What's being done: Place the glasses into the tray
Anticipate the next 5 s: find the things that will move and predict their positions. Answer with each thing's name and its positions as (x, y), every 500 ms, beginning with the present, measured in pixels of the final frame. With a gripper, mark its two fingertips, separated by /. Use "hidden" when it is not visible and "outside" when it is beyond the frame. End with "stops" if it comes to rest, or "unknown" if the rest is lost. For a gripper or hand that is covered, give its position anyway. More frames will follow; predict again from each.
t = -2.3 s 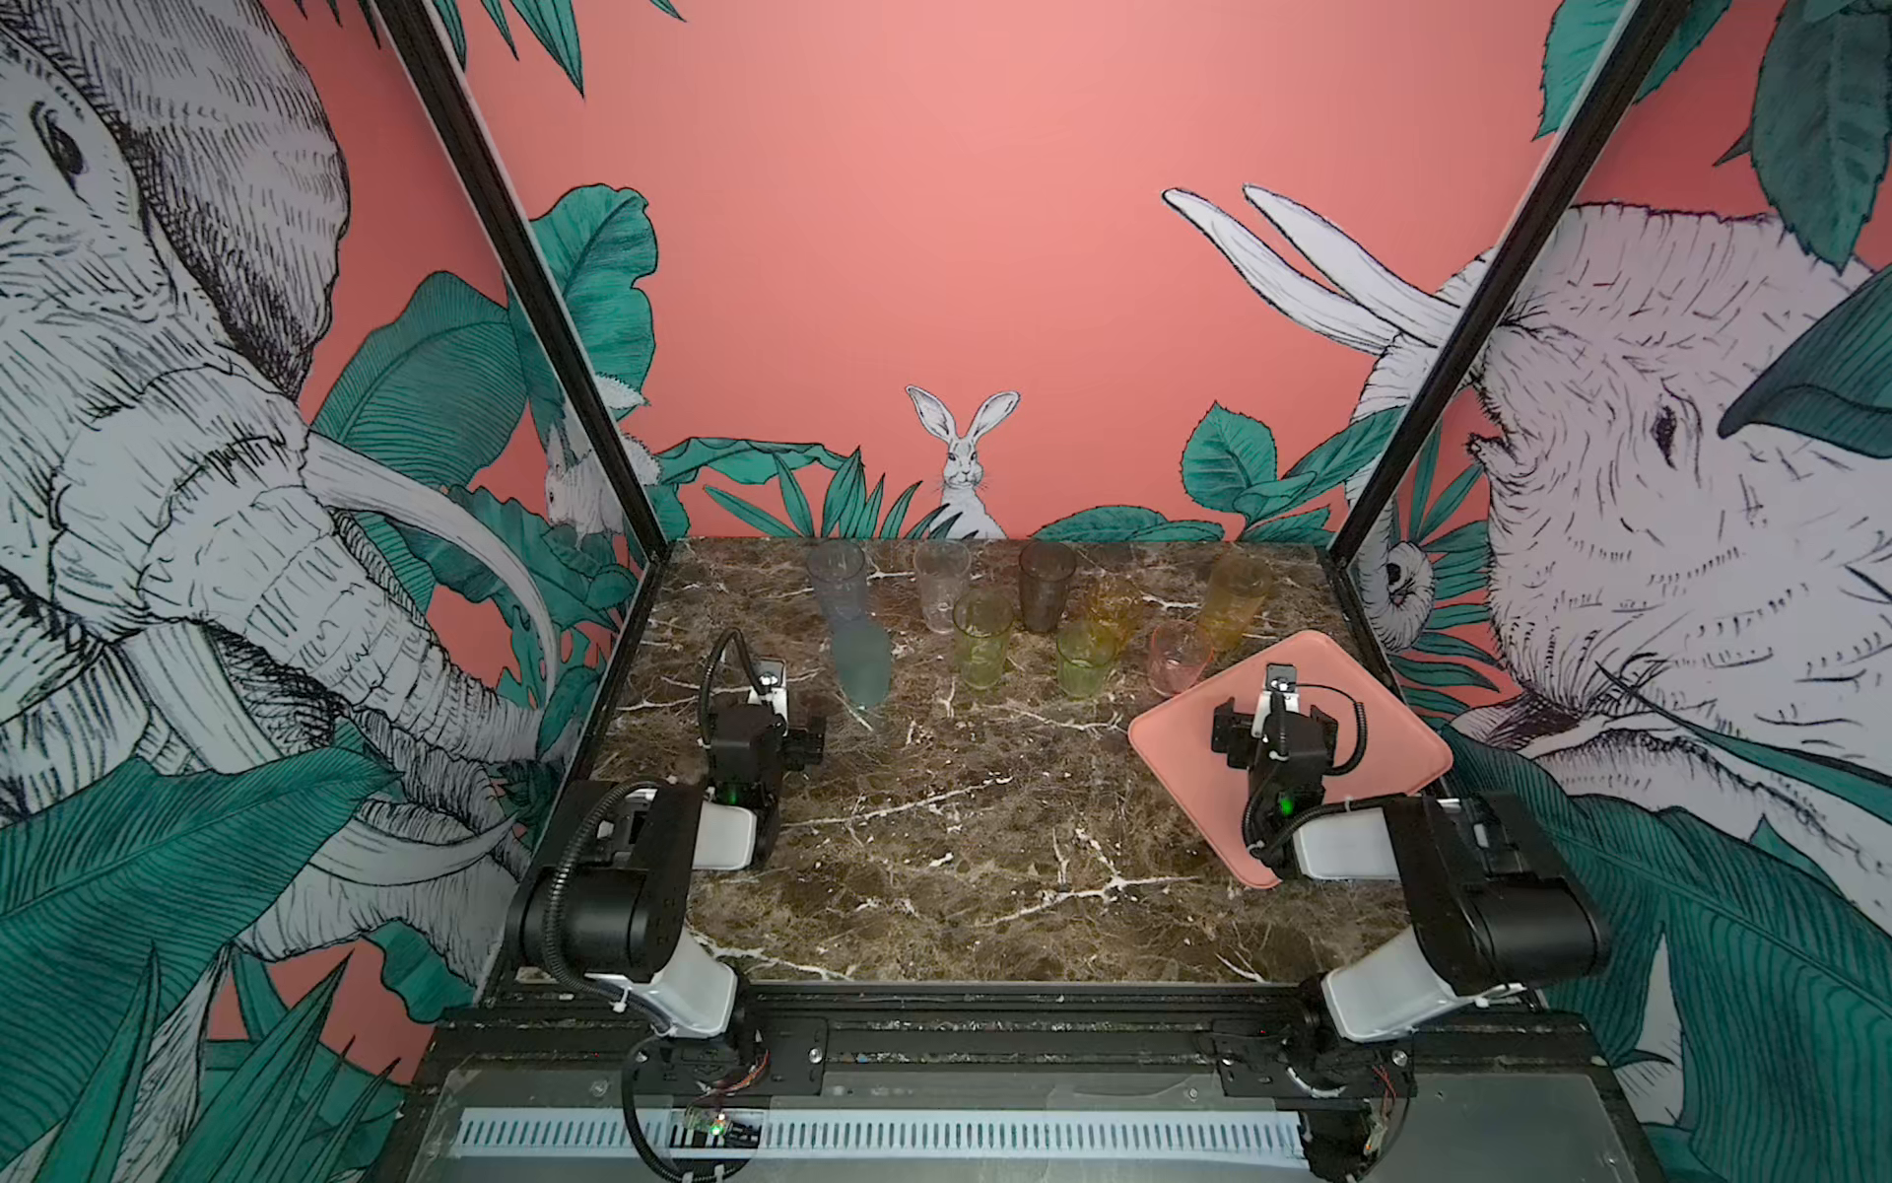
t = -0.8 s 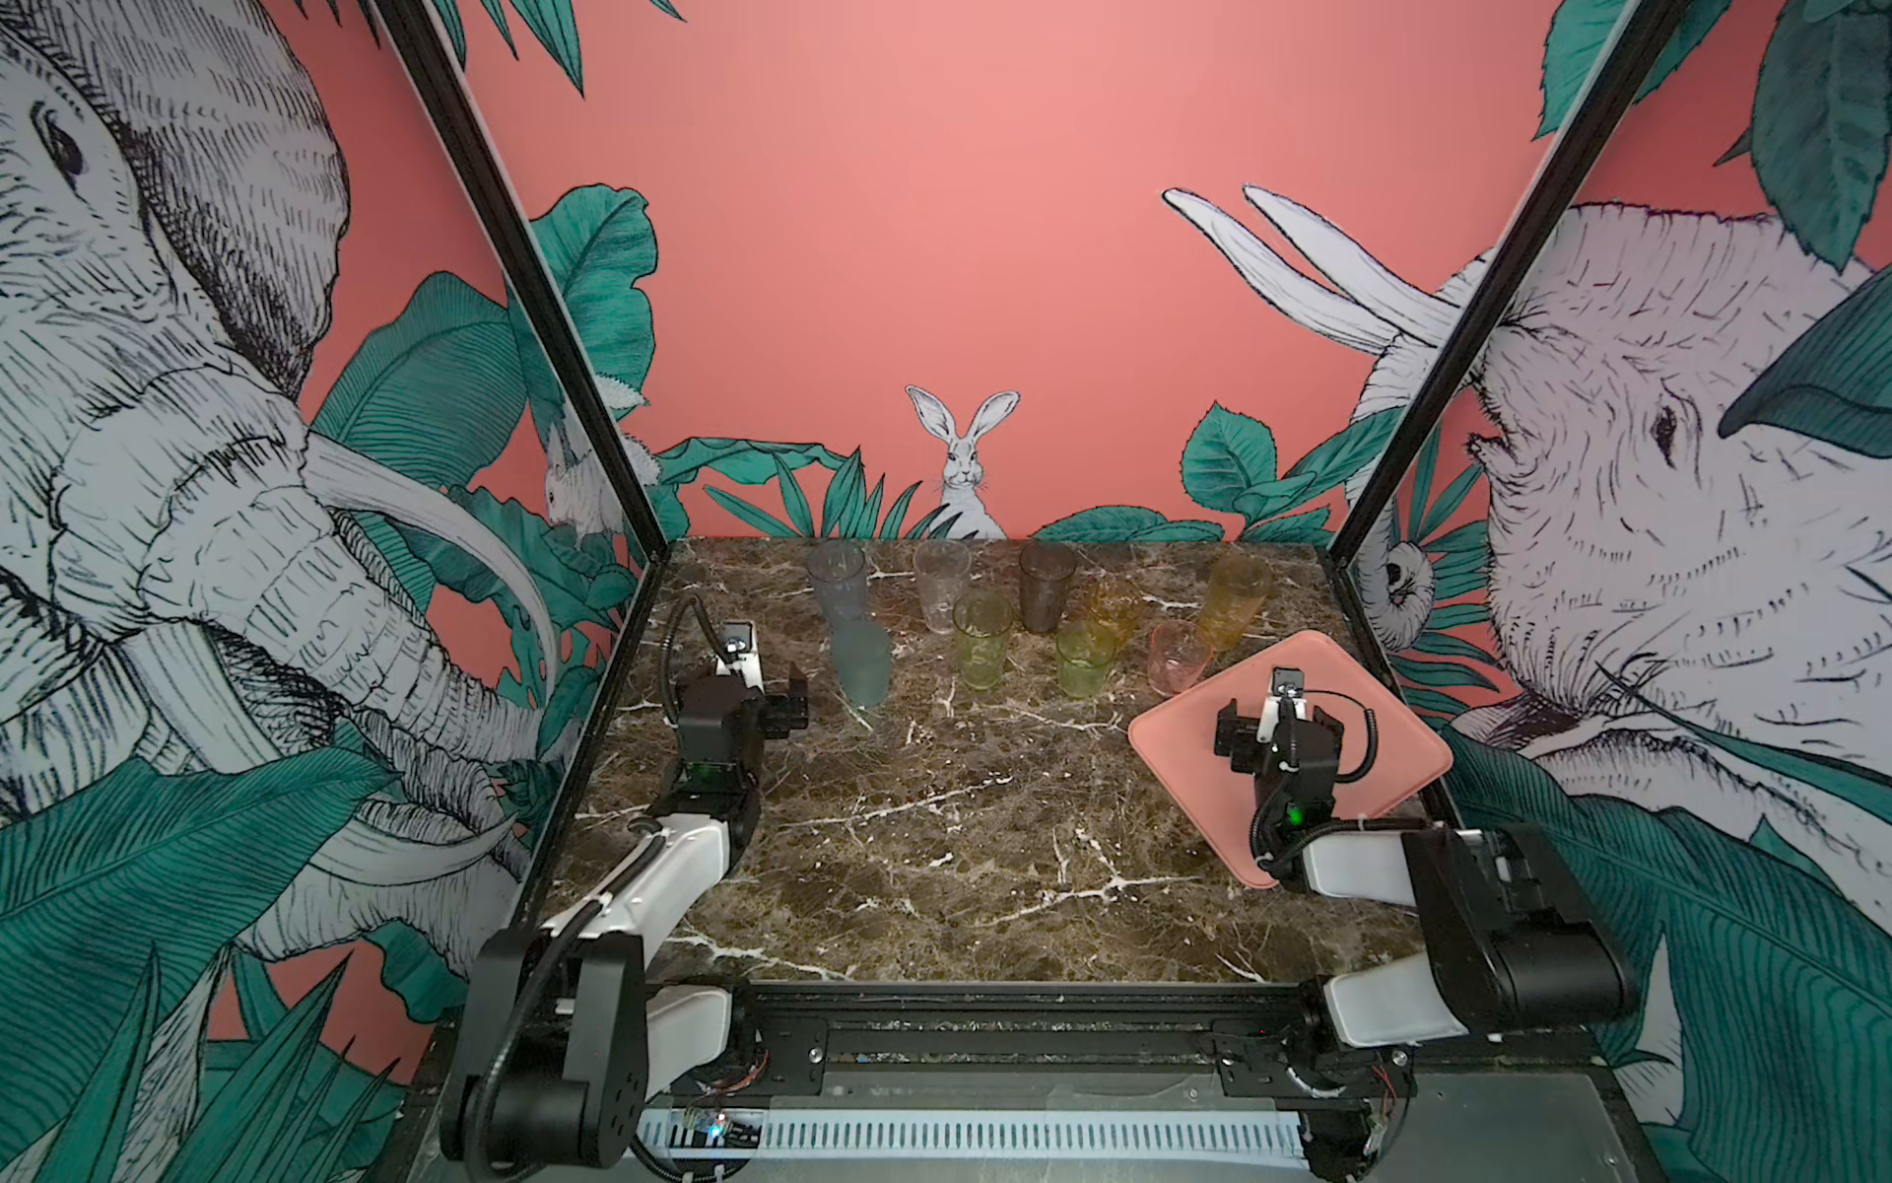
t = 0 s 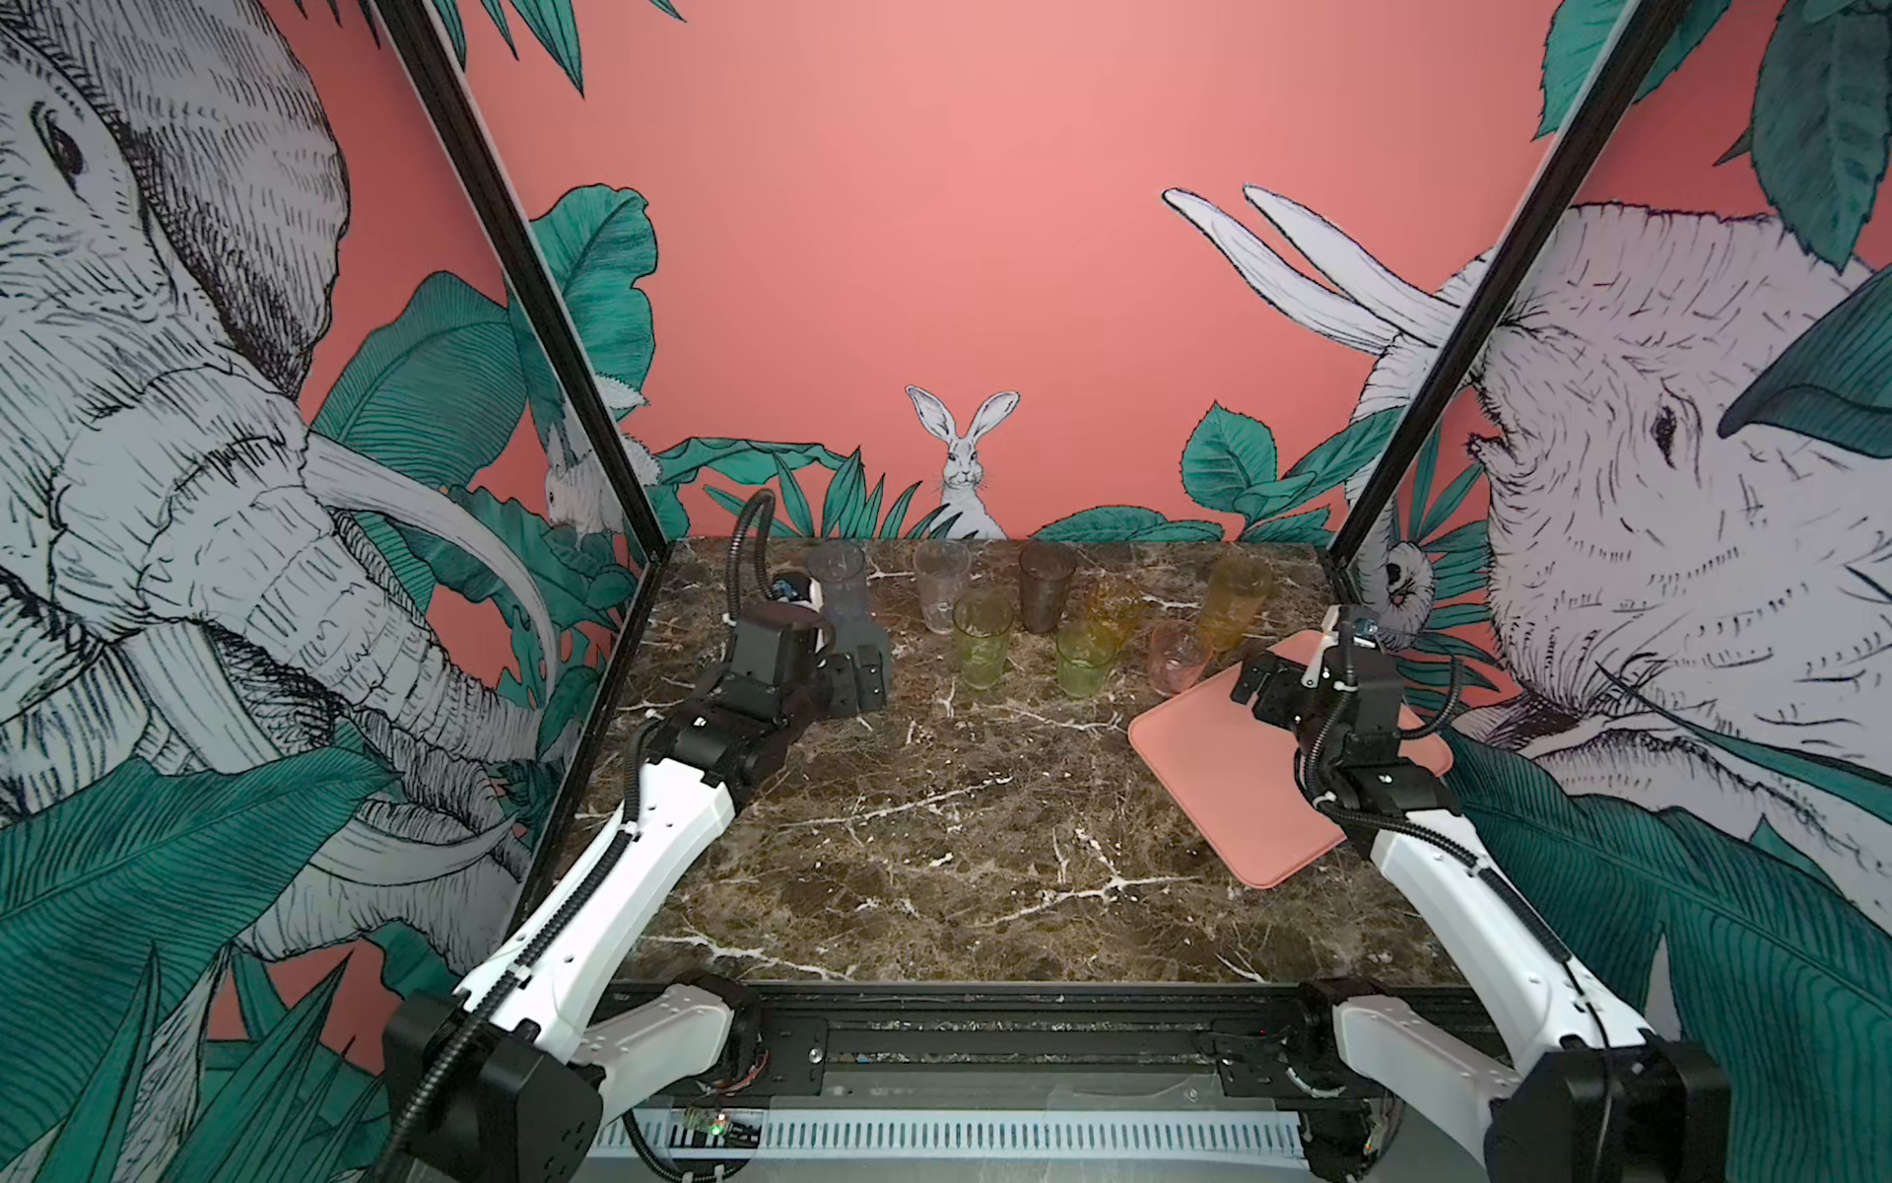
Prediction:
pink tray: (1289, 751) (1289, 751) (1289, 751) (1289, 751) (1289, 751) (1289, 751) (1289, 754) (1268, 771) (1234, 795) (1180, 834) (1108, 843)
robot's left gripper: (804, 668)/(882, 661) (985, 702)/(1060, 714) (1092, 736)/(1167, 753) (1132, 773)/(1204, 793) (1153, 788)/(1216, 812) (1154, 791)/(1209, 812) (1158, 797)/(1199, 813) (1144, 804)/(1170, 813) (1083, 812)/(1097, 816) (1023, 817)/(1029, 819) (953, 813)/(957, 814)
robot's right gripper: (1249, 652)/(1324, 681) (1229, 667)/(1300, 694) (1248, 689)/(1320, 724) (1258, 689)/(1326, 730) (1257, 687)/(1323, 730) (1256, 687)/(1321, 730) (1256, 686)/(1321, 730) (1253, 687)/(1318, 730) stops

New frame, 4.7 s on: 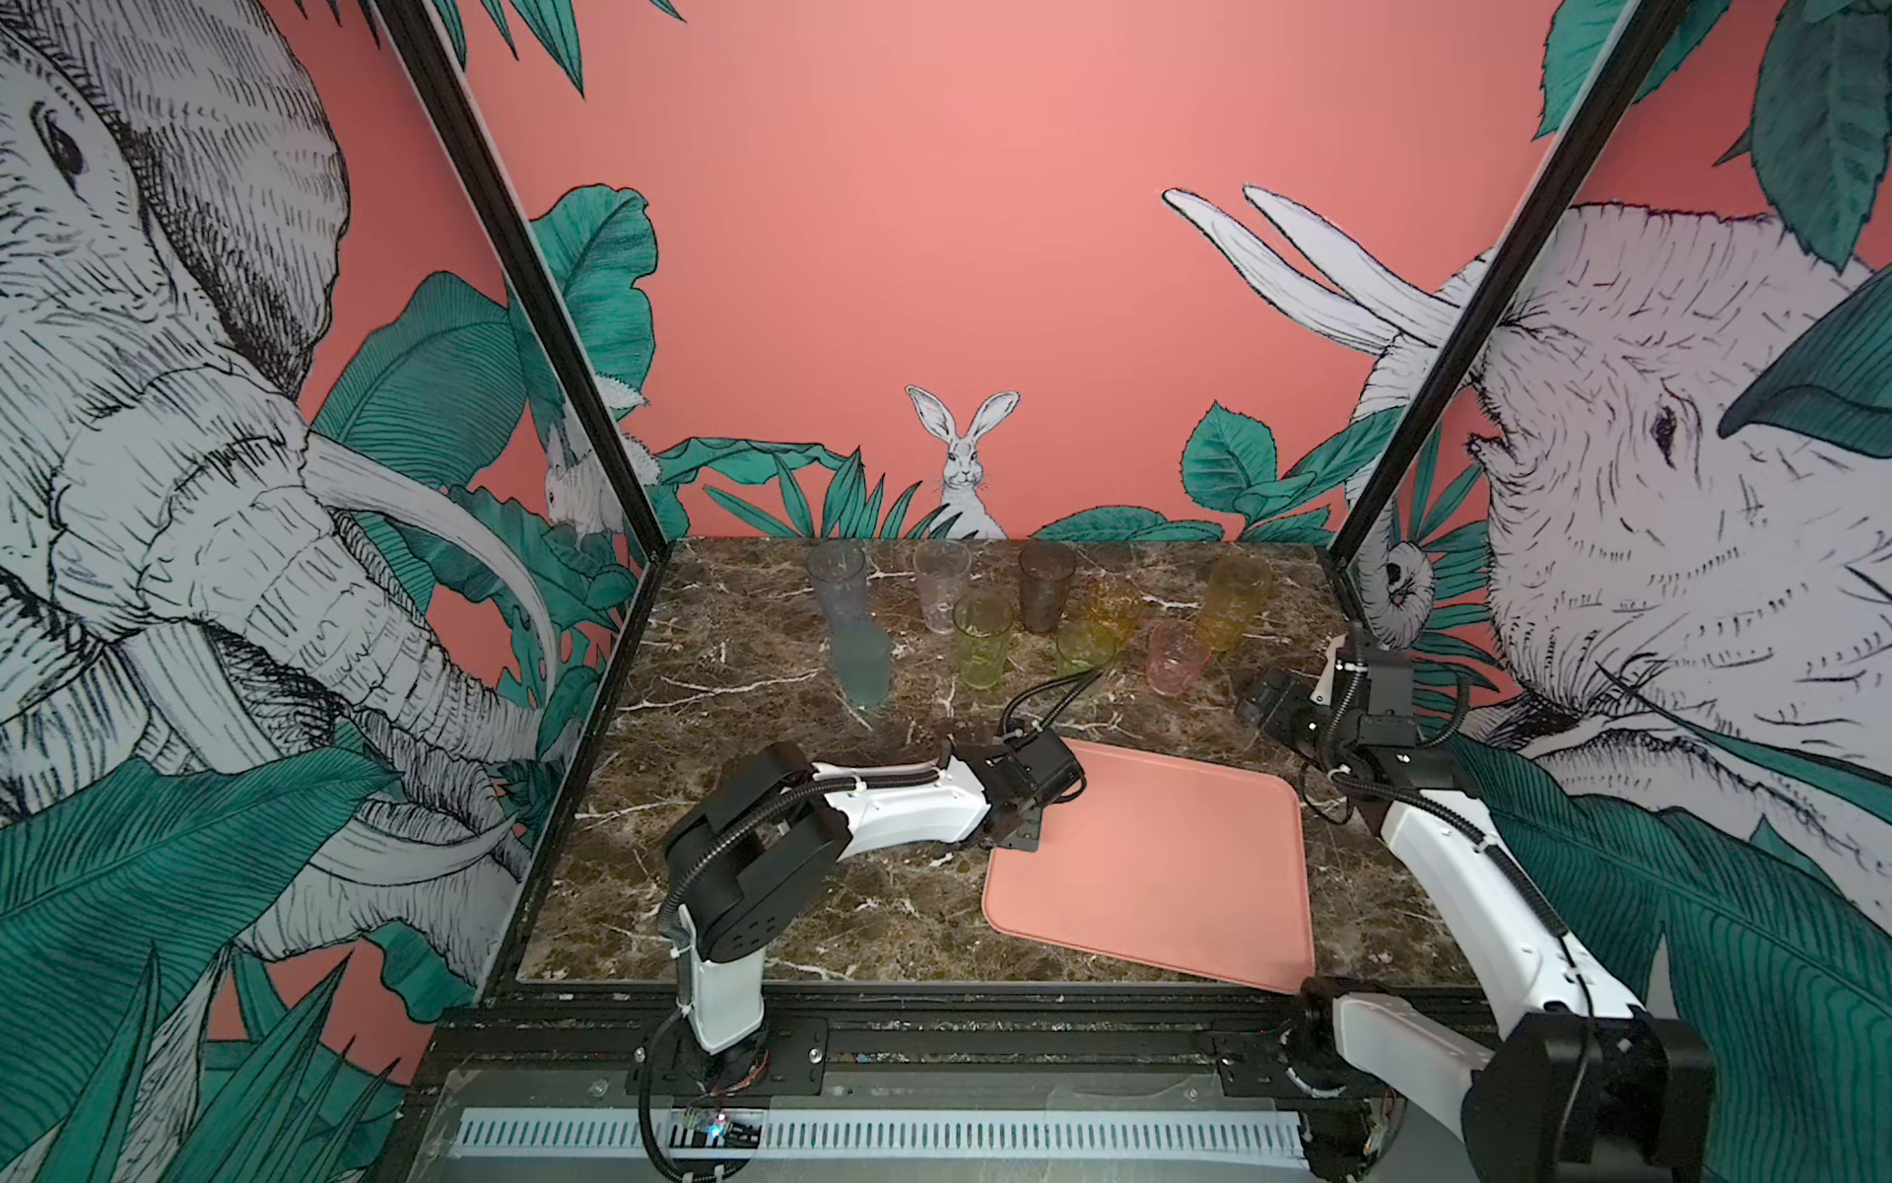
pink tray: (1150, 858) (1077, 834) (1041, 832) (1027, 833) stops
robot's left gripper: (995, 817)/(999, 818) (919, 811)/(923, 812) (884, 817)/(888, 817) (874, 826)/(878, 826) (853, 797)/(899, 799) (824, 698)/(894, 697) (780, 637)/(851, 627) (764, 592)/(829, 574) (771, 573)/(828, 554) (785, 565)/(834, 549) (798, 575)/(823, 567)
robot's right gripper: (1244, 685)/(1306, 727) (1242, 684)/(1304, 725) (1238, 684)/(1299, 725) (1236, 681)/(1297, 721) (1220, 686)/(1277, 723) (1207, 673)/(1258, 702) (1137, 690)/(1193, 699) (1071, 720)/(1132, 709) (1053, 731)/(1116, 710) stops

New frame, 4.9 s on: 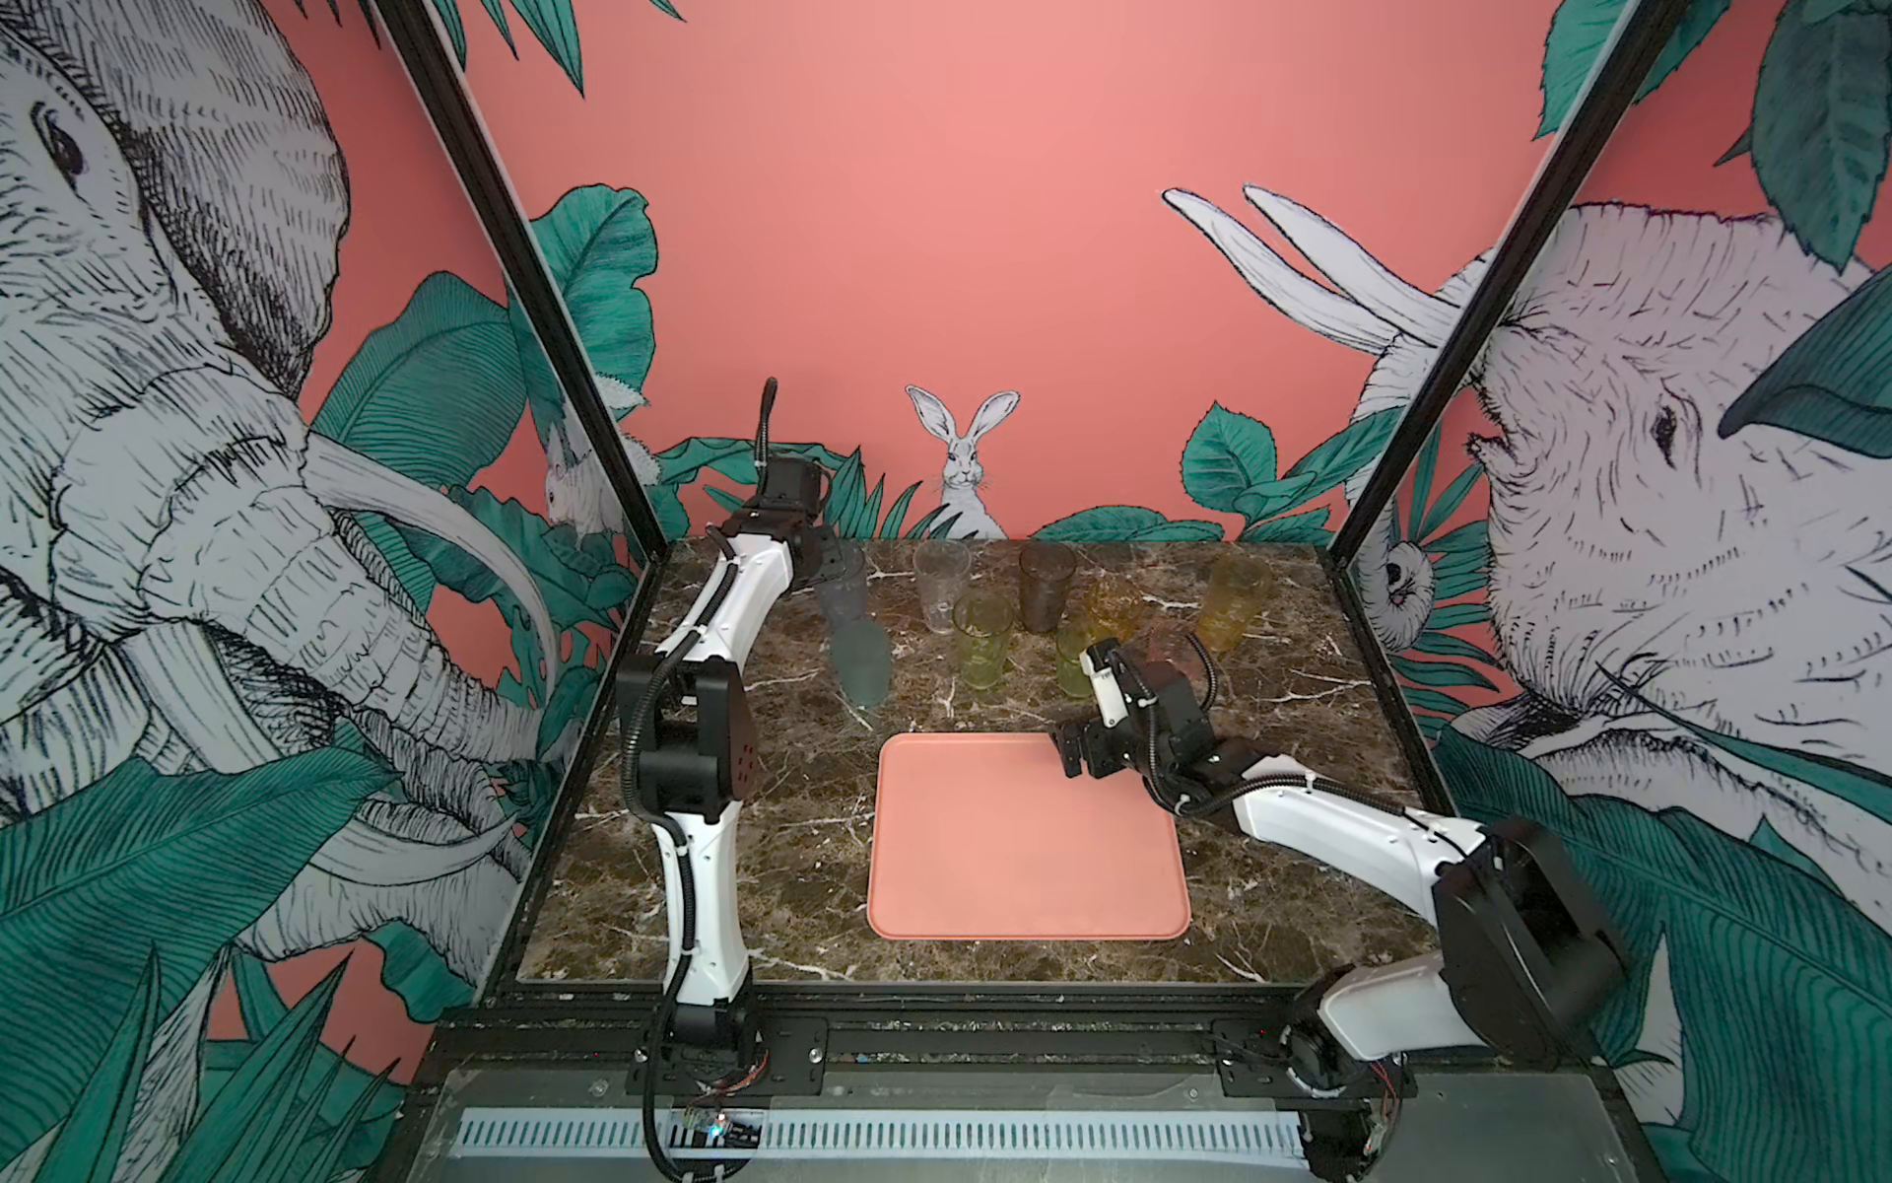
pale blue glass: (839, 583) (839, 583) (839, 583) (837, 583) (826, 583) (801, 586) (772, 613) (751, 662) (798, 710) (860, 731) (885, 731)
robot's left gripper: (794, 571)/(826, 561) (804, 574)/(820, 568) (804, 575)/(819, 570) (807, 576)/(816, 573) (797, 582)/(802, 580) (765, 584)/(770, 582) (732, 617)/(737, 616) (709, 664)/(716, 663) (755, 702)/(761, 702) (822, 714)/(828, 715) (852, 717)/(858, 717)

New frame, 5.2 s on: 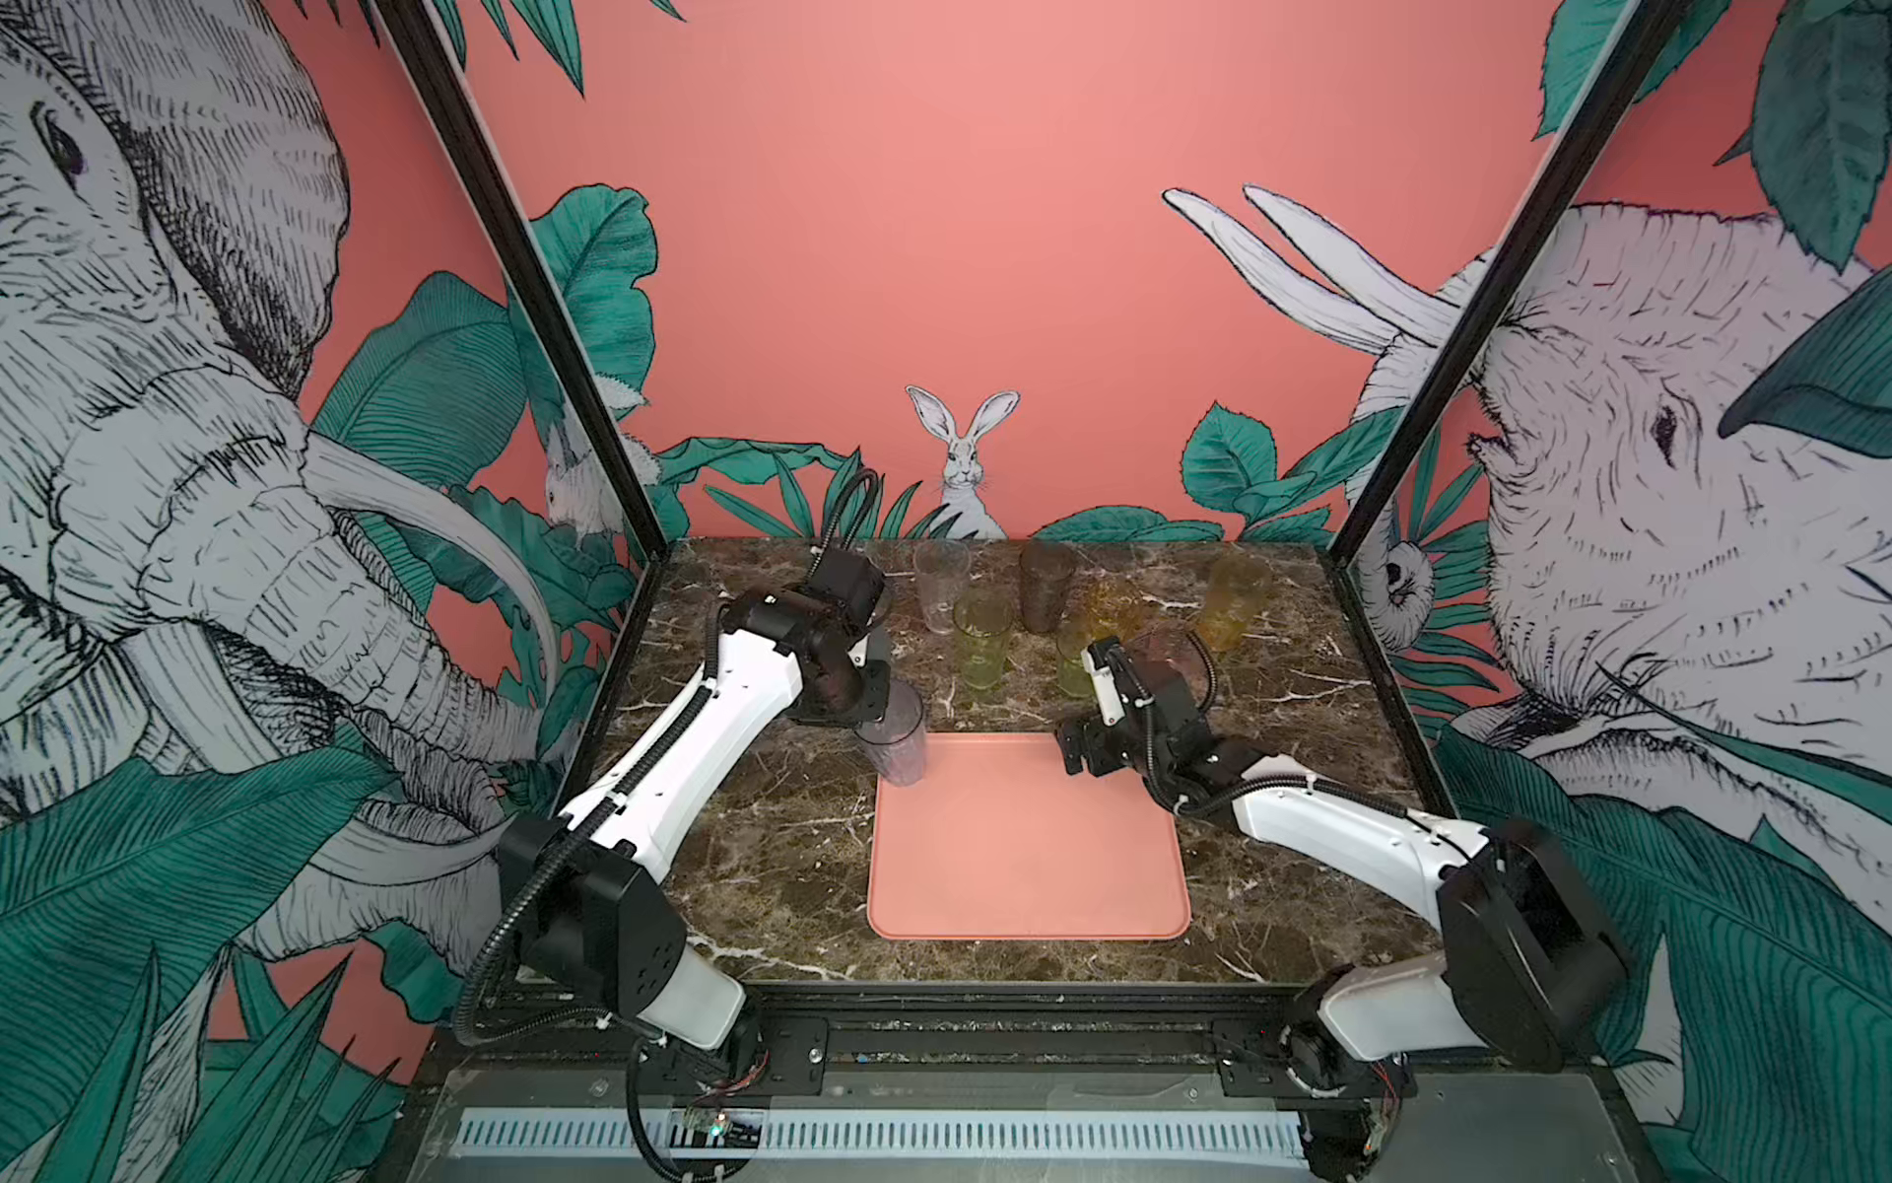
robot's left gripper: (856, 716)/(861, 716) (861, 717)/(866, 718) (867, 723)/(872, 723) (873, 718)/(878, 718) (871, 709)/(886, 710) (866, 702)/(894, 703) (863, 671)/(897, 673) (861, 630)/(898, 630) (871, 593)/(911, 594) (890, 578)/(934, 577) (897, 570)/(945, 567)

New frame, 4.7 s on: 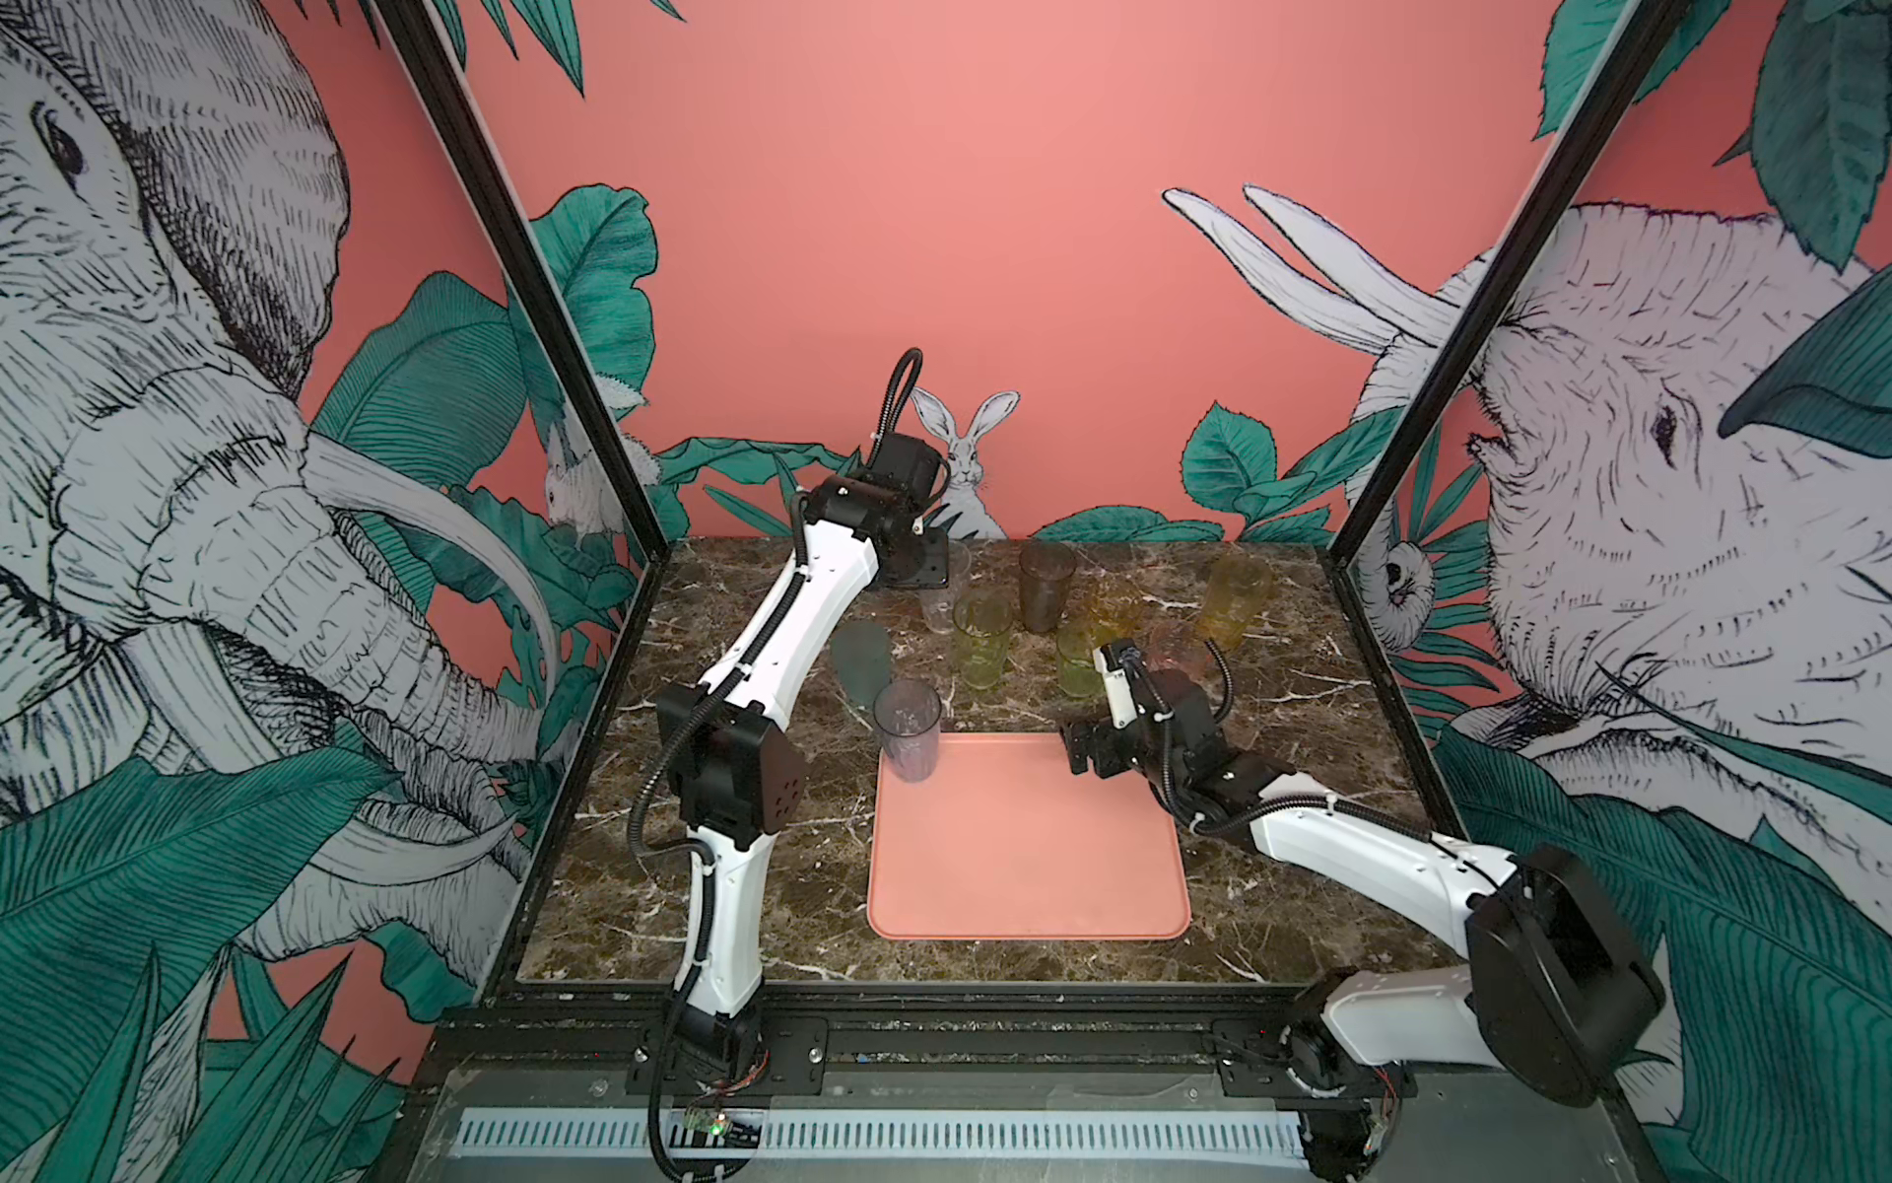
robot's left gripper: (895, 573)/(939, 572) (892, 566)/(939, 561) (896, 548)/(943, 543) (894, 562)/(940, 557) (900, 564)/(939, 560) (907, 566)/(935, 563) (911, 564)/(927, 562) (909, 563)/(916, 562) (902, 564)/(906, 564) (899, 570)/(903, 569) (878, 556)/(883, 556)

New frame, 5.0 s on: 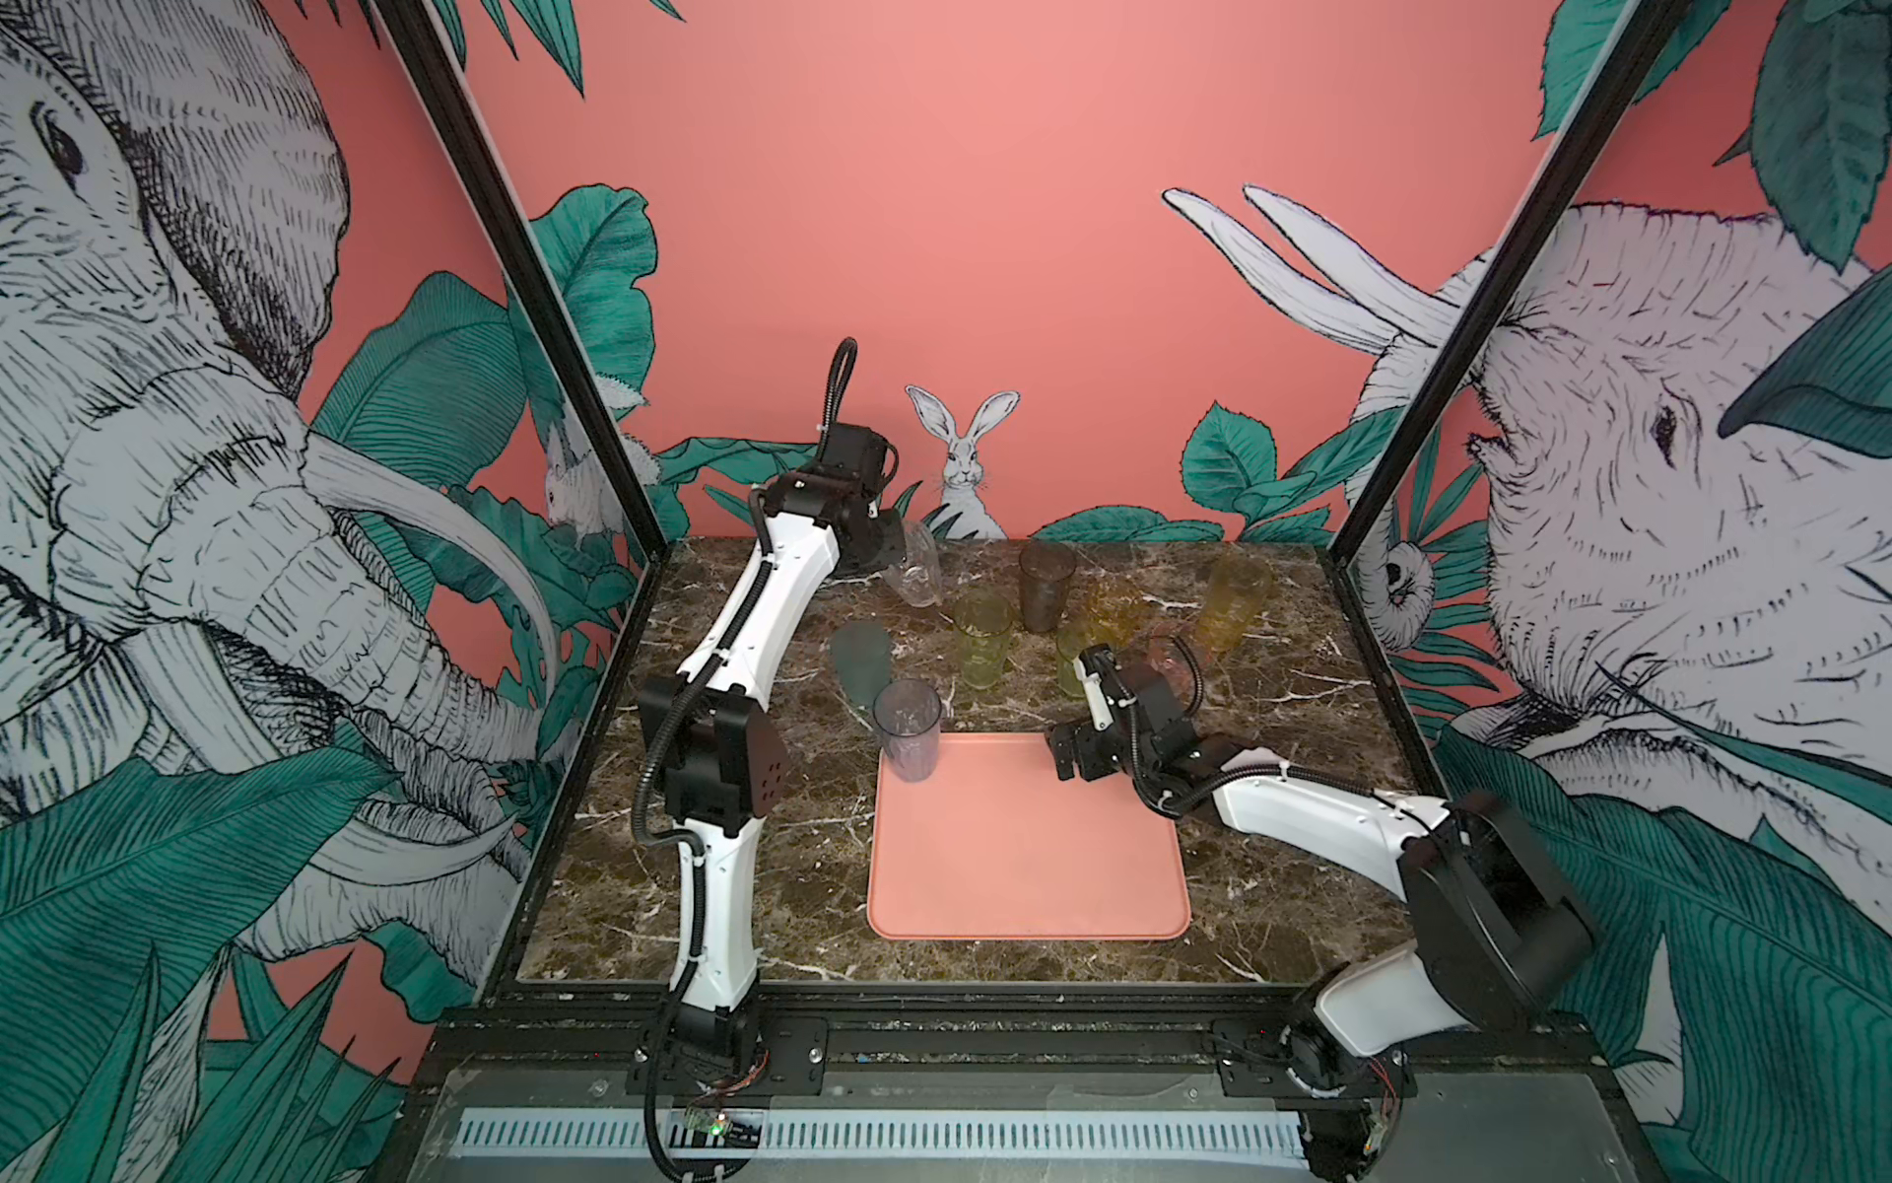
clear glass: (911, 562) (896, 562) (914, 592) (946, 645) (928, 722) (905, 785) stops
robot's left gripper: (876, 555)/(881, 554) (858, 553)/(864, 552) (866, 569)/(871, 569) (910, 627)/(916, 628) (906, 714)/(912, 715) (864, 777)/(870, 778) stops

